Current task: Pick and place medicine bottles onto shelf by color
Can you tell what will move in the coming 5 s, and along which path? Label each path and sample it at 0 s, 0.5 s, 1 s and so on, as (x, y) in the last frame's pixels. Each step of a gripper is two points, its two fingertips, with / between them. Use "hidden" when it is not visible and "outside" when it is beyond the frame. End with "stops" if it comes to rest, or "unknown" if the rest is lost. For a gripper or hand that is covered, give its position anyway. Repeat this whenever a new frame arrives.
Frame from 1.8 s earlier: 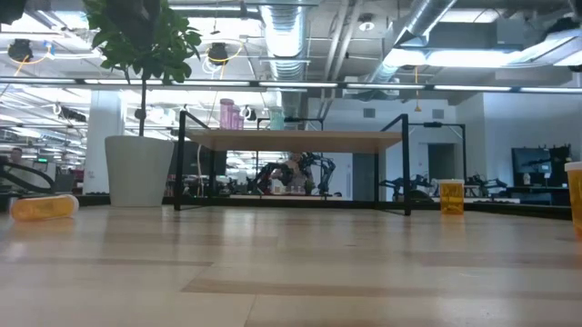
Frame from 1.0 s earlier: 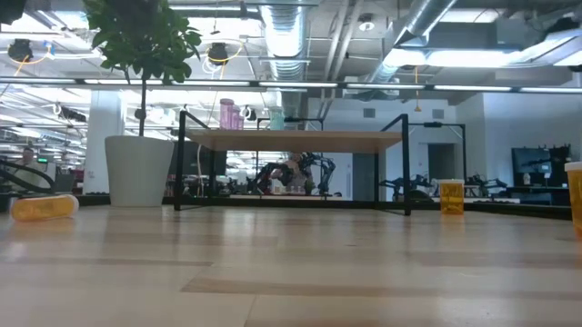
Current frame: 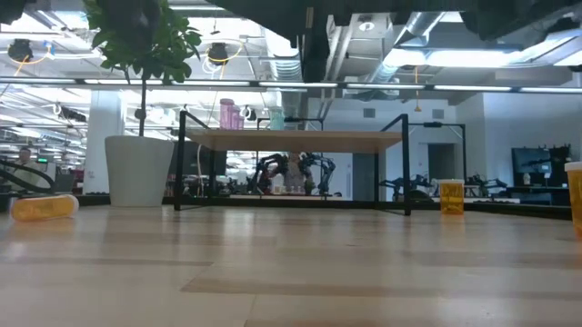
green medicine bottle: hidden hidden hidden hidden hidden hidden hidden hidden (256, 27) (268, 51) (280, 75)
robot's left gripper: outside outside outside outside outside outside outside outside (256, 15)/(259, 2) (267, 55)/(273, 48) (277, 74)/(284, 68)
robot's right gripper: outside outside outside outside outside outside outside/(201, 3) outside/(279, 27) outside/(387, 30) (388, 38)/(395, 63) (372, 12)/(375, 40)

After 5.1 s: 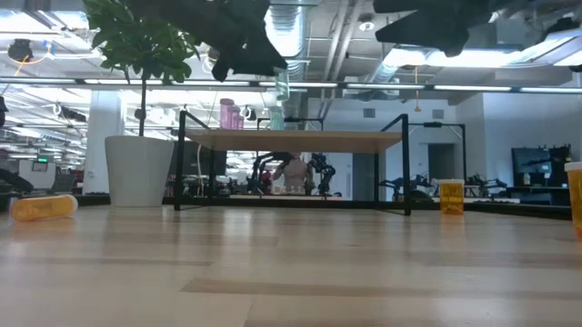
green medicine bottle: (282, 80) (276, 85) (269, 90) (268, 94) (272, 100) (274, 106) (275, 110) (275, 112) stops
robot's left gripper: (277, 75)/(284, 69) (277, 101)/(285, 97) (265, 86)/(275, 84) (261, 86)/(271, 82) (268, 103)/(279, 100) (271, 104)/(282, 102) (269, 107)/(281, 104) (269, 109)/(280, 106) (273, 108)/(284, 105) (271, 113)/(282, 110) (269, 112)/(280, 110)
robot's right gripper: (372, 10)/(375, 39) outside/(381, 31) outside/(385, 24) stops

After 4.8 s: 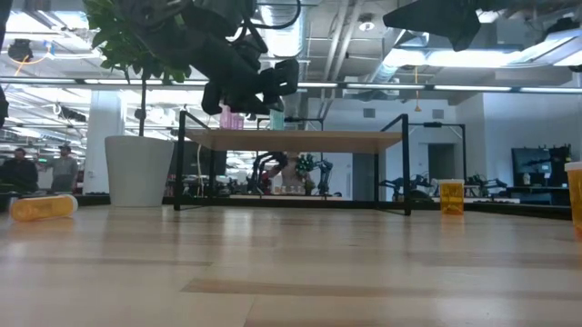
robot's left gripper: (270, 112)/(281, 110) (269, 112)/(280, 110) (263, 110)/(282, 107) (261, 53)/(281, 42) outside outside outside outside outside outside outside
robot's right gripper: outside/(383, 23) outside/(383, 23) outside/(383, 23) outside/(385, 21) outside/(385, 19) outside/(384, 14) outside/(383, 7) outside outside outside outside

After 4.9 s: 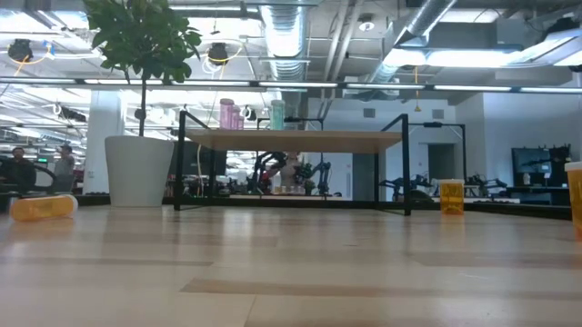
small amber medicine bottle: hidden hidden (216, 7) (229, 8) (213, 1) hidden hidden (202, 0) (203, 1) (237, 10) (296, 51)
robot's left gripper: outside outside (220, 15)/outside (237, 17)/outside outside outside outside outside (215, 11)/outside (183, 31)/outside (187, 50)/(171, 20)
robot's right gripper: outside outside outside outside outside outside outside outside outside outside (293, 28)/(300, 39)

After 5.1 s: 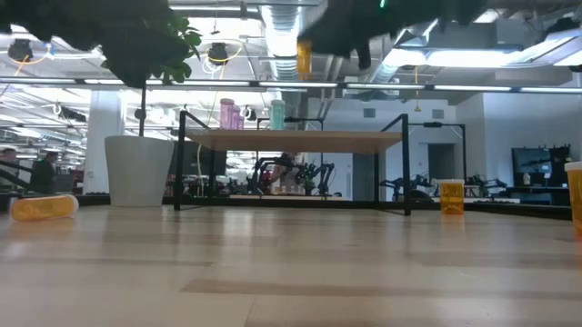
small amber medicine bottle: (304, 57) (311, 102) (312, 115) (312, 124) stops
robot's left gripper: (188, 45)/(168, 13) (205, 37)/(189, 10) (221, 76)/(215, 56) (220, 80)/(213, 60) (219, 84)/(213, 64) (219, 85)/(213, 64) (219, 89)/(215, 67) (213, 109)/(212, 84) (154, 133)/(163, 116) (100, 107)/(111, 82) (29, 127)/(36, 113)
robot's right gripper: (296, 41)/(303, 51) (304, 88)/(310, 94) (308, 114)/(314, 119) (304, 115)/(311, 119) (303, 117)/(311, 122) (302, 118)/(312, 126) (314, 96)/(324, 105) (329, 51)/(335, 65) outside/(353, 5) outside outside

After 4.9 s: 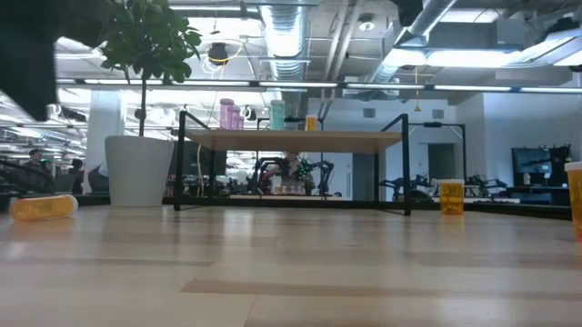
amber medicine bottle with white cap: (44, 208) (44, 208) (44, 208) (44, 208) (52, 204) (94, 185) (184, 69) (227, 13) (226, 8) (222, 6) (221, 6)
robot's left gripper: (42, 118)/(49, 103) outside/(10, 147) outside (21, 192)/(48, 194) (17, 221)/(42, 223) (55, 208)/(63, 208) (190, 83)/(190, 72) (243, 17)/(240, 4) (236, 19)/(231, 6) (234, 16)/(228, 1) (233, 17)/(228, 2)

